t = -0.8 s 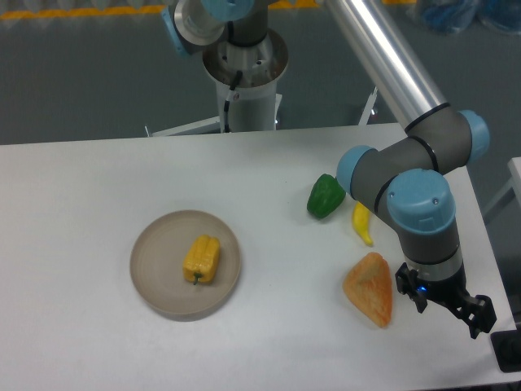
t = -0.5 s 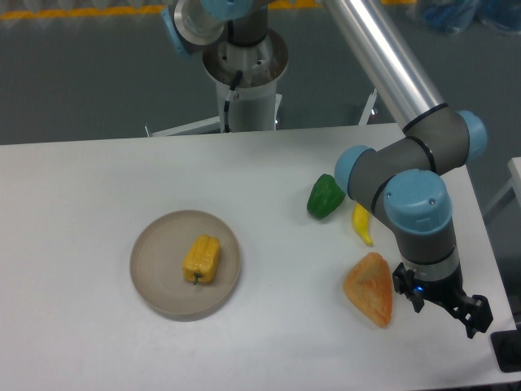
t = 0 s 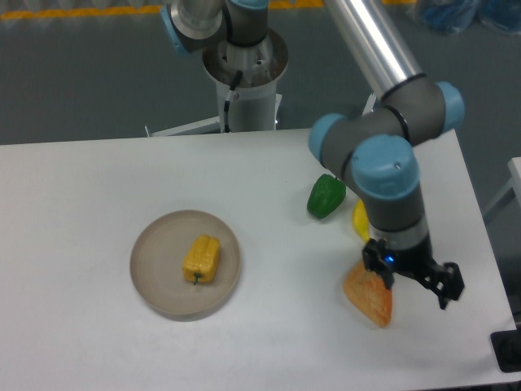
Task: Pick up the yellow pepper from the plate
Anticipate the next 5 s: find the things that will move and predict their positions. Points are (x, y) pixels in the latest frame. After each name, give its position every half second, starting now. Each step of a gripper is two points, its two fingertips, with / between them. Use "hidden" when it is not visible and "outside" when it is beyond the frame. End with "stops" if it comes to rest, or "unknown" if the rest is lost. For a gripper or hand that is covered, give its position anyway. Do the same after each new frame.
yellow pepper: (201, 259) (201, 259) (201, 259) (201, 259) (201, 259) (201, 259) (200, 261) (204, 270) (299, 257) (363, 246) (370, 244)
gripper: (448, 308)/(398, 288) (354, 269)/(302, 265) (267, 240)/(222, 230) (234, 252)/(192, 241) (224, 253)/(184, 241) (224, 259)/(184, 246) (215, 260)/(194, 253) (216, 267)/(196, 260) (310, 257)/(289, 250) (380, 244)/(356, 237) (387, 241)/(364, 234)

